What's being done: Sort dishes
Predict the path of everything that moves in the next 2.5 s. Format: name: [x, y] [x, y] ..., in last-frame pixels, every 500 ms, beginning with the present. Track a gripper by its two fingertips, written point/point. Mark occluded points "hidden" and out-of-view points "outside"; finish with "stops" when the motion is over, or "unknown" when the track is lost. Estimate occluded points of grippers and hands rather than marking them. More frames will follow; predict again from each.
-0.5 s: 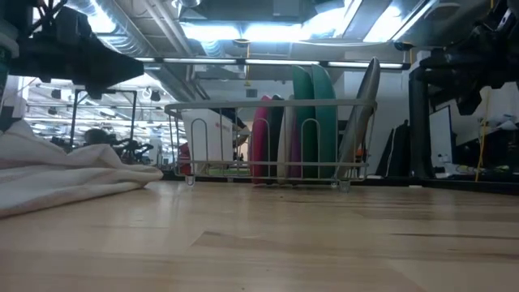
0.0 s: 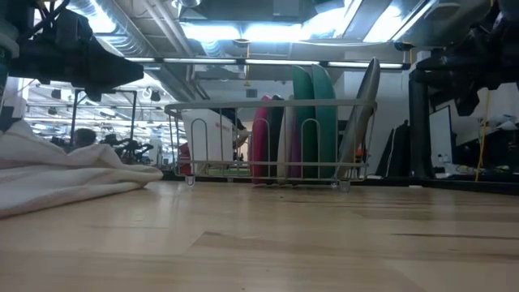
robot's right gripper: [419, 69]/[416, 81] [409, 80]/[409, 89] stops

